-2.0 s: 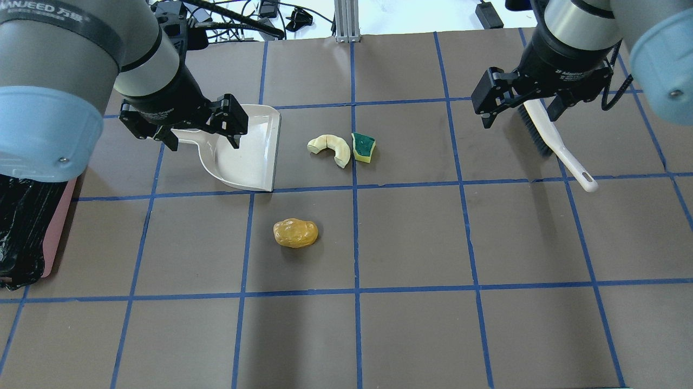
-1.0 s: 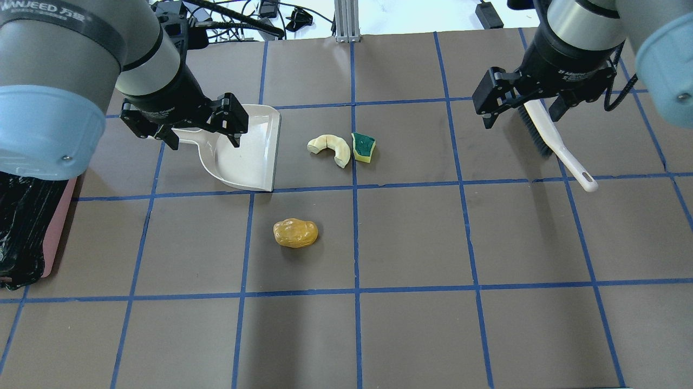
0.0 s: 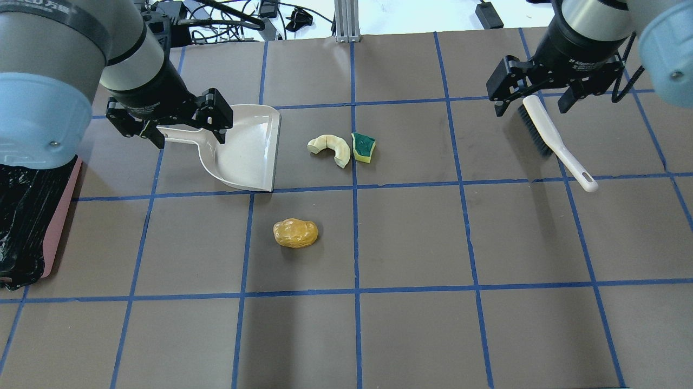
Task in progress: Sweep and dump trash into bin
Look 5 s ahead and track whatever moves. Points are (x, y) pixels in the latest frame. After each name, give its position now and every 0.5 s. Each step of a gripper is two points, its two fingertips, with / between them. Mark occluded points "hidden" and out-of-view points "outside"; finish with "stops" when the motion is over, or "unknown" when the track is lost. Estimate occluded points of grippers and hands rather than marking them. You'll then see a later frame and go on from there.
robot's left gripper: (168, 145)/(223, 140) (117, 139)/(172, 125) (78, 141)/(126, 114) (99, 139)/(126, 102) (114, 122)/(132, 86) (136, 124)/(143, 90) (144, 127)/(151, 95) (149, 140)/(158, 111) (150, 156)/(159, 129) (150, 152)/(156, 135) (152, 149)/(156, 138)
robot's right gripper: (499, 112)/(557, 110) (501, 113)/(555, 110) (528, 120)/(577, 113) (540, 134)/(585, 126) (561, 151)/(604, 137) (573, 162)/(613, 148) (573, 180)/(612, 169) (566, 184)/(604, 174) (563, 183)/(600, 175) stops

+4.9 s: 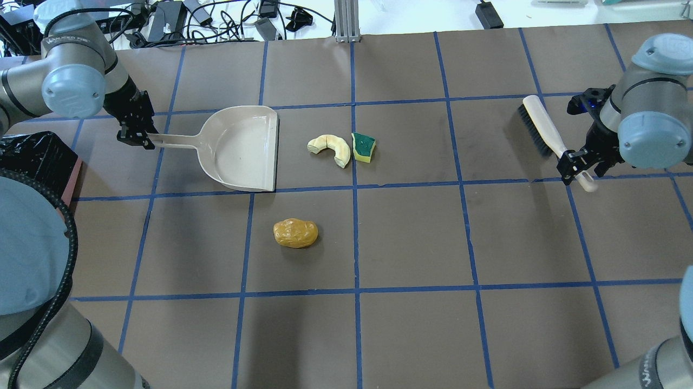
beige dustpan: (230, 148) (227, 136) (229, 128) (241, 129) (249, 140) (254, 148) (258, 148) (261, 145) stops
white hand brush with black bristles: (553, 138) (553, 138) (553, 138) (553, 138) (553, 138) (553, 138) (550, 136) (542, 129) (499, 130) (450, 134) (420, 138)
robot's left gripper: (152, 149)/(155, 138) (147, 138)/(150, 126) (149, 130)/(151, 118) (162, 125)/(164, 113) (171, 135)/(174, 123) (175, 141)/(179, 130) (181, 141)/(185, 130) (185, 139)/(188, 128) stops
robot's right gripper: (566, 182)/(596, 175) (565, 183)/(590, 177) (563, 178)/(588, 173) (563, 177)/(586, 172) (566, 175)/(584, 172) (568, 176)/(579, 174) (569, 175)/(580, 172) (562, 167)/(573, 165) (513, 164)/(524, 161) (450, 174)/(462, 173) (417, 179)/(430, 180)

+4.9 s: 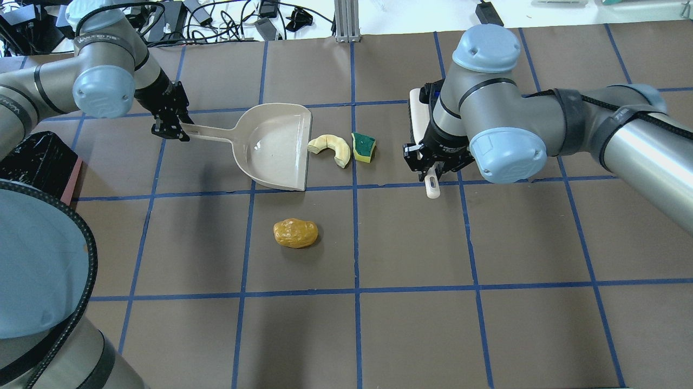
white hand brush with black bristles: (422, 138) (411, 138) (401, 140) (394, 148) (387, 156) (379, 162) (363, 163) (348, 163) (332, 163) (317, 163) (309, 162)
pale yellow curved peel piece: (331, 148) (331, 148) (332, 148) (334, 147) (336, 146) (334, 146) (321, 146) (307, 147) (291, 148) (280, 149) (275, 149)
green and yellow sponge: (364, 147) (364, 147) (364, 147) (364, 147) (365, 147) (362, 147) (348, 145) (334, 143) (318, 143) (305, 145) (297, 145)
robot's left gripper: (187, 141)/(191, 127) (188, 140)/(191, 128) (187, 140)/(191, 128) (190, 138)/(193, 127) (197, 137)/(199, 126) (201, 138)/(203, 127) stops
robot's right gripper: (422, 178)/(434, 178) (408, 181)/(419, 182) (396, 171)/(408, 172) (392, 173)/(404, 174) (390, 194)/(401, 195) (376, 201)/(387, 203) (355, 206)/(366, 208) (339, 200)/(350, 203) (319, 199)/(330, 202) (303, 204)/(314, 207) (296, 198)/(308, 201)

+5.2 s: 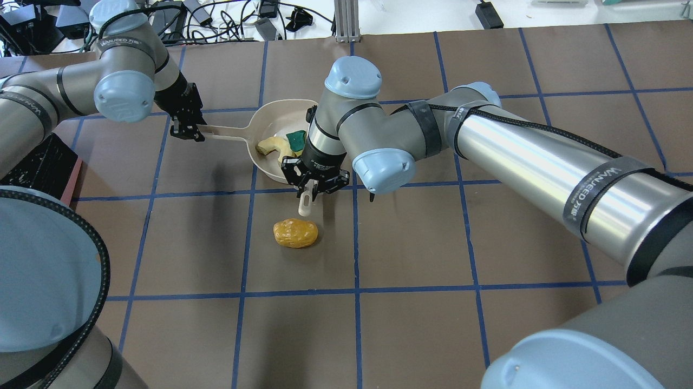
beige dustpan: (277, 142) (277, 142) (274, 143) (249, 143) (220, 152) (201, 178) (204, 200) (212, 212) (214, 218) (214, 222) (213, 226)
white hand brush with black bristles: (311, 159) (326, 154) (345, 151) (362, 162) (380, 181) (386, 216) (371, 243) (346, 256) (325, 259) (307, 258) (288, 257)
pale yellow curved peel piece: (276, 148) (277, 150) (275, 150) (249, 152) (221, 161) (208, 189) (213, 212) (222, 223) (222, 228) (219, 231) (216, 234)
green and yellow sponge: (298, 143) (301, 142) (299, 142) (274, 144) (247, 155) (234, 183) (239, 205) (248, 215) (247, 218) (242, 218) (238, 218)
robot's left gripper: (202, 141)/(204, 129) (202, 141)/(204, 129) (200, 138)/(202, 126) (182, 127)/(184, 114) (135, 134)/(139, 121) (110, 152)/(117, 139) (124, 181)/(131, 168) (133, 197)/(139, 184) (132, 211)/(138, 197) (127, 227)/(133, 213) (128, 228)/(131, 213)
robot's right gripper: (299, 195)/(311, 198) (319, 192)/(330, 194) (344, 188)/(356, 189) (363, 190)/(376, 190) (377, 223)/(392, 225) (382, 252)/(397, 254) (366, 290)/(381, 293) (342, 294)/(355, 297) (320, 300)/(333, 303) (304, 299)/(316, 302) (270, 301)/(283, 304)

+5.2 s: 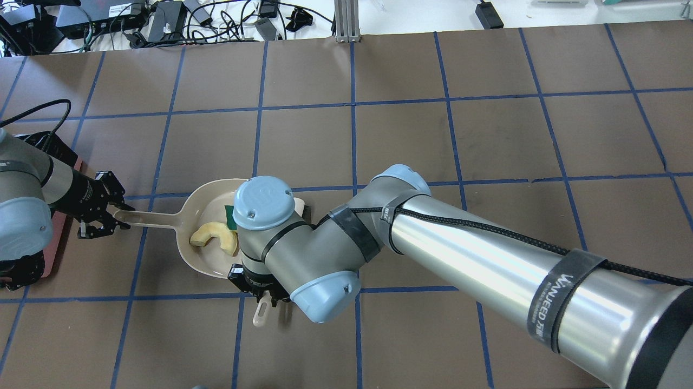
beige dustpan: (213, 227) (215, 227) (215, 227) (215, 219) (215, 210) stops
white hand brush with black bristles: (281, 257) (254, 253) (236, 247) (250, 245) (279, 239) (295, 231) (309, 222) (329, 207) (366, 173) (418, 145) (476, 131)
pale yellow curved peel piece: (215, 236) (213, 233) hidden (213, 227) (212, 219) (215, 217) stops
green and yellow sponge: (236, 218) hidden hidden hidden hidden hidden hidden (236, 177) stops
robot's left gripper: (129, 227)/(133, 213) (132, 228)/(136, 213) (133, 227)/(137, 213) (132, 219)/(135, 205) (127, 209)/(130, 195) (133, 211)/(136, 196) stops
robot's right gripper: (262, 300)/(274, 303) (231, 295)/(244, 299) (213, 289)/(226, 293) (229, 288)/(242, 291) (265, 285)/(278, 286) (290, 281)/(302, 281) (301, 276)/(314, 277) (319, 253)/(332, 253) (368, 220)/(381, 219) (422, 190)/(435, 188) (480, 169)/(494, 167)

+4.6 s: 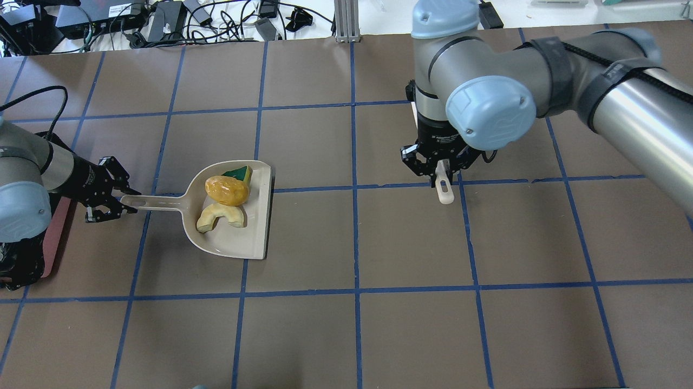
beige dustpan: (219, 209) (219, 209) (219, 209) (219, 207) (219, 203) (218, 199) (215, 191) (209, 180) (209, 175) stops
white hand brush with black bristles: (430, 138) (490, 129) (536, 118) (545, 118) (548, 128) (551, 129) (551, 131) stops
pale yellow curved peel piece: (220, 216) (220, 216) (221, 216) (221, 214) (221, 211) (220, 207) (217, 200) (214, 189) (214, 184) stops
green and yellow sponge: (238, 176) (238, 177) (238, 177) (239, 175) (239, 172) (239, 168) (234, 162) (227, 153) (225, 148) stops
golden yellow potato: (226, 190) (228, 191) (230, 191) (230, 190) (232, 187) (231, 184) (232, 177) (235, 168) (234, 163) stops
robot's left gripper: (137, 211)/(140, 197) (135, 213)/(139, 193) (135, 215)/(140, 189) (144, 210)/(148, 190) (144, 208)/(148, 192) (146, 207)/(149, 194) (140, 192)/(142, 179) (136, 183)/(138, 169) (137, 180)/(139, 166) (135, 172)/(135, 158) (131, 166)/(131, 152)
robot's right gripper: (434, 184)/(448, 183) (498, 166)/(511, 164) (548, 159)/(561, 156) (560, 155)/(572, 152) (557, 169)/(569, 168) (557, 166)/(569, 166) (556, 168)/(568, 168) (554, 171)/(565, 170) (551, 172)/(563, 172) (554, 170)/(566, 169) (559, 171)/(571, 171)

